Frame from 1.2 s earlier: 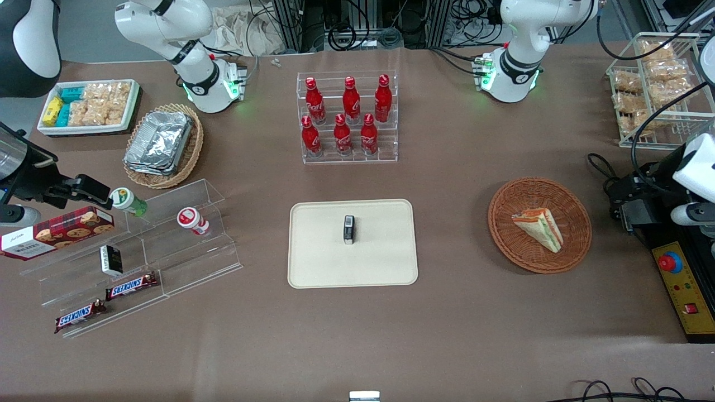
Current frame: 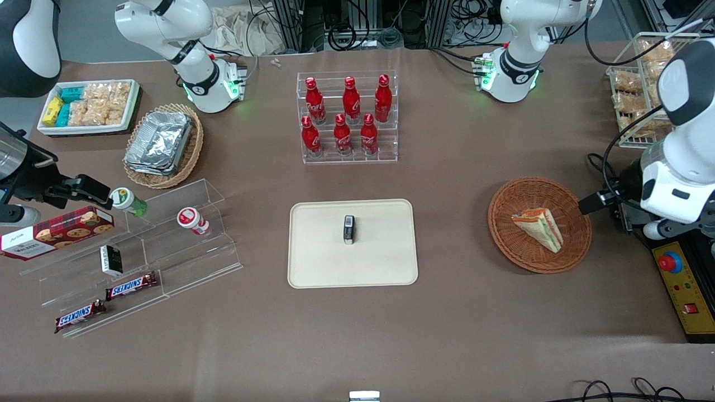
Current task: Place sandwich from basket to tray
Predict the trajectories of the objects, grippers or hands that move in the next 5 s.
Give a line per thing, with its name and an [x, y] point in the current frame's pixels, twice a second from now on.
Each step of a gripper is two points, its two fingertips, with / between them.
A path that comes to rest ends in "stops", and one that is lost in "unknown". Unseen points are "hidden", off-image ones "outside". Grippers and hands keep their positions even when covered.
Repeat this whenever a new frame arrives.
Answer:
wrapped triangular sandwich: [540, 228] [540, 228] [540, 228] [540, 228] [540, 228] [540, 228] [540, 228] [540, 228] [539, 228] [544, 226] [562, 217]
gripper: [583, 212]/[620, 198] [567, 231]/[591, 207] [562, 226]/[583, 201] [555, 229]/[573, 203] [545, 232]/[559, 206] [542, 236]/[554, 209] [544, 239]/[554, 212] [541, 241]/[550, 214] [537, 237]/[544, 217] [539, 233]/[543, 224] [563, 220]/[567, 215]

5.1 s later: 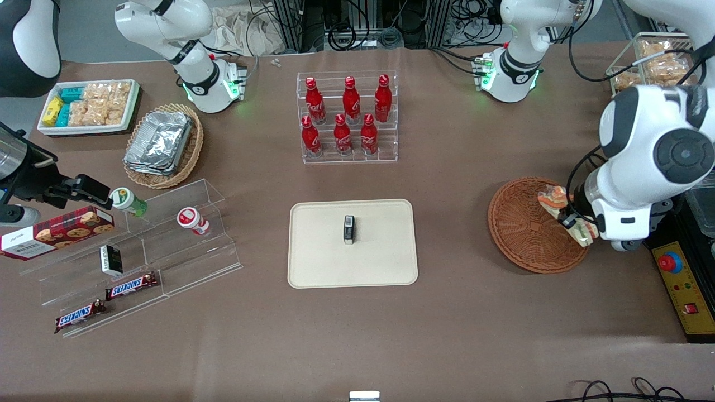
wrapped triangular sandwich: [567, 214] [523, 211] [453, 227] [414, 239] [405, 241] [399, 239] stops
gripper: [565, 215]/[569, 210] [517, 204]/[523, 200] [439, 213]/[446, 212] [405, 231]/[411, 229] [402, 236]/[408, 235] [391, 230]/[397, 229] [386, 235]/[407, 231] [404, 239]/[437, 231] [455, 224]/[494, 218] [536, 194]/[578, 194] [581, 183]/[625, 185]

